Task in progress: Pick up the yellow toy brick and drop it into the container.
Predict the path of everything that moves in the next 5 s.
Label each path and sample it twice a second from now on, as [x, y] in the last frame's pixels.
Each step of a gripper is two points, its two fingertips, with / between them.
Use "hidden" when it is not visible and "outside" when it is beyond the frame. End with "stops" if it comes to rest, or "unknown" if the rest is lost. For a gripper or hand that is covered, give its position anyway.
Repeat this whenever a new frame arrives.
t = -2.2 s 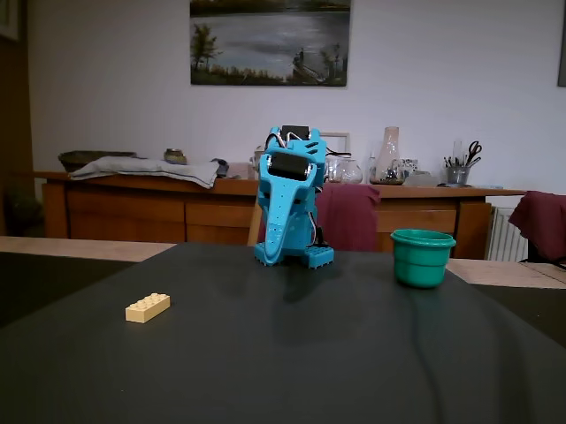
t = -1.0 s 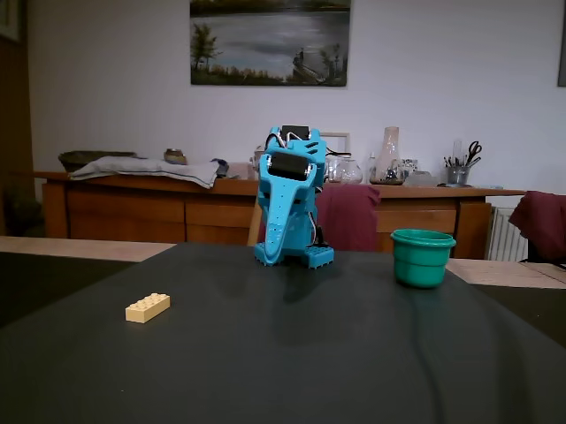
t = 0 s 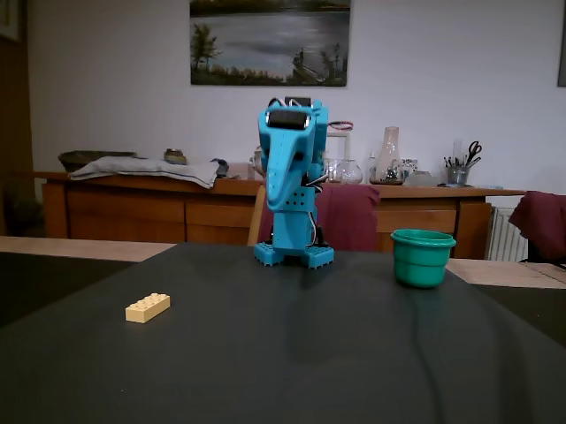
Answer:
yellow toy brick: [148, 307] [148, 307] [148, 307] [148, 307] [148, 307] [148, 307] [148, 307] [148, 307] [138, 306] [160, 276] [251, 206]
gripper: [274, 201]/[274, 201] [262, 161]/[262, 161] [169, 230]/[169, 230] [149, 253]/[149, 253] [153, 257]/[156, 258] [149, 260]/[197, 270] [132, 264]/[183, 276] [111, 302]/[161, 316] [112, 307]/[136, 313] [112, 304]/[120, 307] [204, 231]/[214, 232]

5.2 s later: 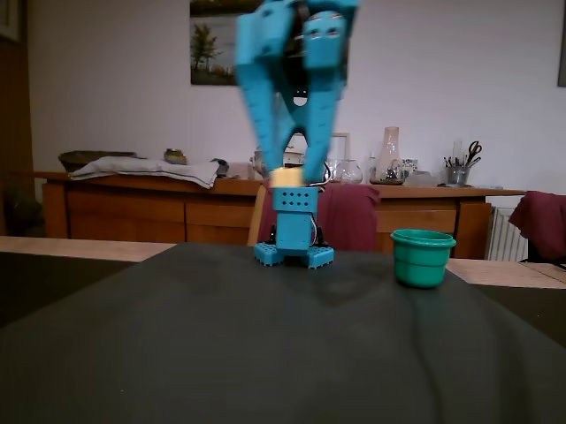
yellow toy brick: [287, 178] [406, 178] [434, 189] [424, 196] [432, 197] [422, 220] hidden hidden hidden hidden hidden
gripper: [279, 184]/[291, 184] [451, 160]/[460, 159] [414, 196]/[420, 196] [412, 198]/[417, 197] [424, 198]/[430, 197] [414, 220]/[421, 220] [415, 219]/[418, 219] [349, 9]/[350, 9] [301, 84]/[301, 84] [295, 245]/[295, 245] [294, 257]/[294, 257]

